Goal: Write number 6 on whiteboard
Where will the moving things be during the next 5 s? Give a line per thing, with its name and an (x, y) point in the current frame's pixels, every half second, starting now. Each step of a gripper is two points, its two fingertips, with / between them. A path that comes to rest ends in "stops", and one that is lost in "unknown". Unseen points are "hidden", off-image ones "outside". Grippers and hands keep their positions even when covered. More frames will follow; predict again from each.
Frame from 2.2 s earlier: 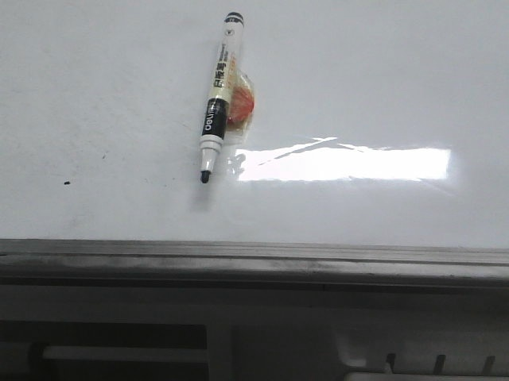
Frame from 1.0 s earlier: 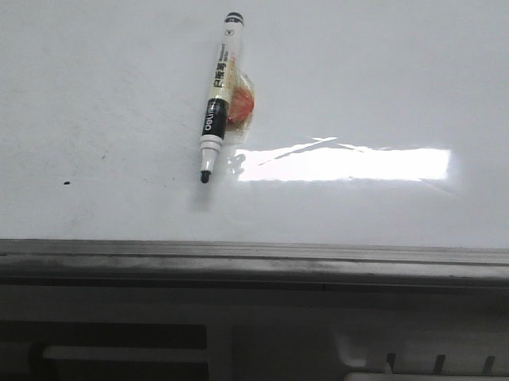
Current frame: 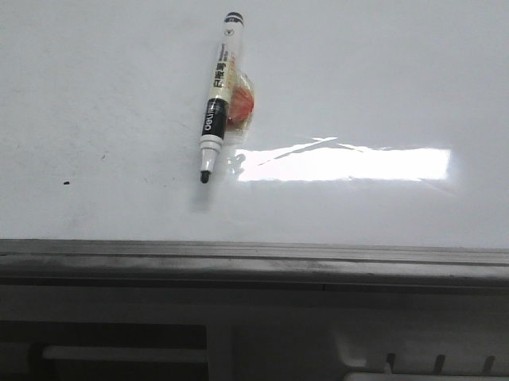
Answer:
whiteboard marker with taped red magnet: (221, 96) (221, 96) (221, 96) (221, 96) (221, 96) (231, 119) (240, 142) (248, 163) (244, 174) (284, 129) (387, 2)
left gripper: outside outside outside (103, 139)/(125, 85) (242, 137)/(235, 46) (232, 169)/(229, 91) (221, 202)/(222, 135) (213, 231)/(216, 172) (214, 242)/(217, 178) (215, 249)/(218, 181) outside
right gripper: outside outside outside outside outside outside outside (213, 121)/(244, 132) (223, 129)/(252, 139) (229, 133)/(256, 143) outside

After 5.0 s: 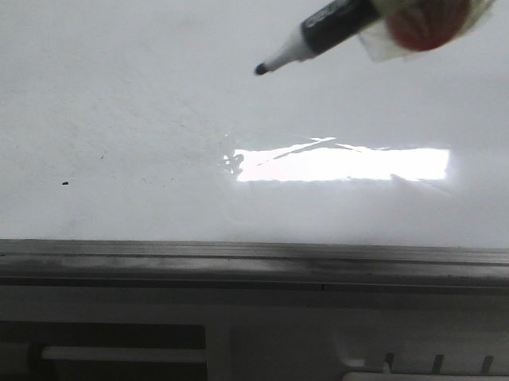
whiteboard marker with taped red magnet: (387, 2) (408, 8) (399, 92) (393, 155) (395, 129) (395, 115) (389, 118) (406, 91) (419, 54) (298, 139) (280, 141)
left gripper: outside outside outside outside outside outside outside outside outside (267, 224)/(266, 121) (311, 261)/(266, 133)
right gripper: outside outside outside (383, 128)/(404, 135) (385, 103)/(406, 110) (384, 89)/(405, 96) (378, 91)/(401, 99) (375, 93)/(398, 101) outside (293, 80)/(328, 96) (261, 81)/(302, 99)

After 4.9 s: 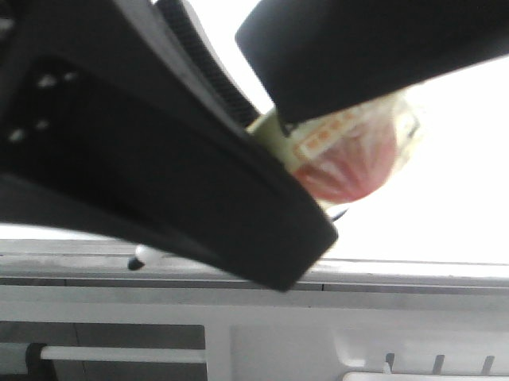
whiteboard marker with taped red magnet: (280, 141) (280, 143) (280, 120) (193, 112) (237, 117) (239, 121) (246, 139) (250, 150) stops
left gripper: (312, 260)/(266, 131) (310, 265)/(266, 139) (286, 213)/(247, 147) (215, 159)/(233, 108) (261, 160)/(309, 92) (268, 158)/(321, 83) (297, 156)/(337, 78) (286, 127)/(329, 58) (150, 20)/(245, 0) outside outside

